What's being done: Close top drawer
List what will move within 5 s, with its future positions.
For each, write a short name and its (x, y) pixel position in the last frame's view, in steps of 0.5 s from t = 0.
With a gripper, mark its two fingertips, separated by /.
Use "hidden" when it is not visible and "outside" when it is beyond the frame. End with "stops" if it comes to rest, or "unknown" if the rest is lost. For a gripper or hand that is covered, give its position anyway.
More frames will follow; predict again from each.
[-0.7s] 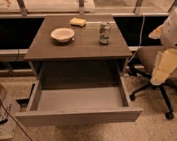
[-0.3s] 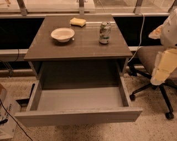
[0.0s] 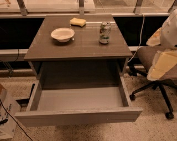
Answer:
grey top drawer: (79, 94) (79, 94) (79, 94) (79, 94) (79, 94) (79, 94) (79, 94) (79, 93) (79, 89) (79, 87) (79, 86)
robot gripper with yellow fingers: (148, 44)/(150, 78) (143, 64)/(145, 76) (141, 74)/(142, 78) (139, 82)/(140, 86) (135, 101)/(136, 105) (130, 112)/(131, 116) (126, 117)/(128, 121) (124, 117)/(126, 121) (121, 113)/(123, 117) (120, 111)/(121, 115) (116, 104)/(118, 107)

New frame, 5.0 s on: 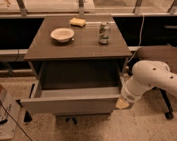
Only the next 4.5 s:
grey top drawer: (79, 86) (78, 79) (78, 77) (78, 76) (78, 75) (78, 73) (78, 72) (78, 70) stops
robot gripper with yellow fingers: (116, 104)/(118, 107) (116, 97)/(117, 100) (114, 93)/(115, 96) (112, 92)/(113, 94) (109, 90)/(110, 92) (109, 85)/(109, 88) (108, 83)/(109, 85) (108, 80)/(109, 82) (109, 78)/(107, 85) (110, 76)/(106, 87)

